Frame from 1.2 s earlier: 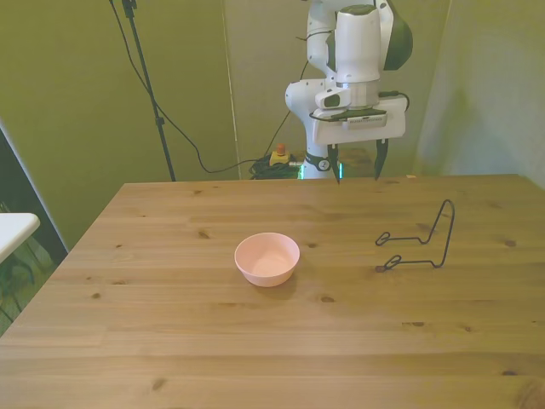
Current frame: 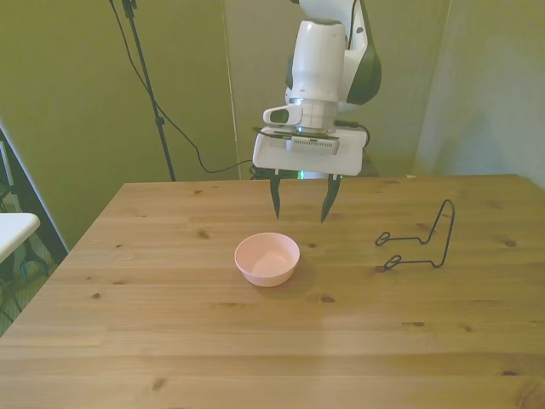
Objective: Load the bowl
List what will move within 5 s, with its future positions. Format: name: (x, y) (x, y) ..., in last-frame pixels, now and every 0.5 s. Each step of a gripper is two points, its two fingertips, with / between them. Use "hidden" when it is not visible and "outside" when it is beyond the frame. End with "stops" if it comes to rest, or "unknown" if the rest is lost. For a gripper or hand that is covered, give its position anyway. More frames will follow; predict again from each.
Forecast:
pink bowl: (267, 259) (267, 259) (267, 259) (267, 259) (274, 252) (284, 239) (322, 229) (377, 221) (408, 216) (414, 214) (416, 217)
gripper: (281, 212)/(320, 216) (287, 251)/(326, 254) (278, 256)/(317, 260) (279, 257)/(305, 260) (285, 258)/(293, 259) (293, 252)/(293, 252) (368, 187)/(368, 187) (410, 201)/(410, 201) (429, 195)/(429, 195) stops

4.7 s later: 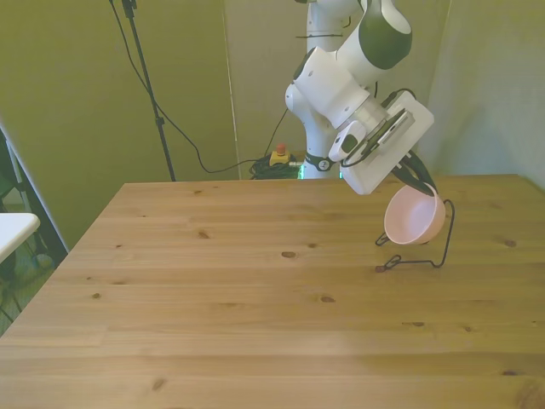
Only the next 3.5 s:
pink bowl: (415, 214) (418, 219) (420, 224) (423, 228) (425, 230) stops
gripper: (430, 191)/(430, 191) (432, 193)/(432, 193) (435, 200)/(435, 200) (436, 204)/(436, 204) (437, 204)/(437, 204) (434, 206)/(435, 206) (427, 209)/(436, 195) (404, 181)/(429, 158)

